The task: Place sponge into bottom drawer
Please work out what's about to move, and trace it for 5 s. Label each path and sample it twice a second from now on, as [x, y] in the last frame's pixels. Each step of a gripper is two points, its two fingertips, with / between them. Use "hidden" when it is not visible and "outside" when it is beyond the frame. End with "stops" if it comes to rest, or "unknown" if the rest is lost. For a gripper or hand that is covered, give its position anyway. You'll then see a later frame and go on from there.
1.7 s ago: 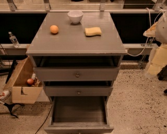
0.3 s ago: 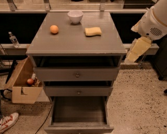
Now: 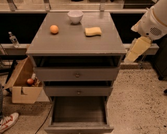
robot gripper: [127, 63]/[126, 56] [121, 53]/[120, 48] [116, 46]/[115, 42] [112, 41]/[111, 38] [106, 38]/[106, 35] [98, 36]/[98, 33] [93, 35]/[93, 32] [89, 35]/[89, 32] [88, 36]/[88, 32] [89, 34]/[90, 30] [91, 33]/[91, 27]

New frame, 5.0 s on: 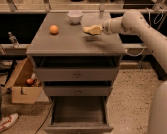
yellow sponge: [92, 30] [94, 33] [93, 37] [89, 55] [88, 68] [86, 79] [81, 93] [77, 102] [76, 105] [76, 107] [77, 106]
robot gripper: [91, 33]/[91, 27] [93, 35]/[94, 29] [92, 40]/[94, 33] [89, 59]/[92, 50] [88, 71]/[91, 62] [85, 82]/[89, 73] [80, 96]/[84, 88] [78, 103]/[80, 96] [79, 103]/[80, 97] [80, 103]/[80, 98] [81, 103]/[82, 99]

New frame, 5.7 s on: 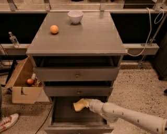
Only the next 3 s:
yellow sponge: [80, 105] [80, 106] [82, 108] [85, 111] [86, 113] [88, 116] [88, 116]
robot gripper: [83, 103]/[84, 99] [84, 104]/[85, 100] [85, 107]/[86, 103] [87, 110]/[87, 107] [87, 111]/[87, 108] [86, 110]/[85, 107] [90, 108]/[89, 105]

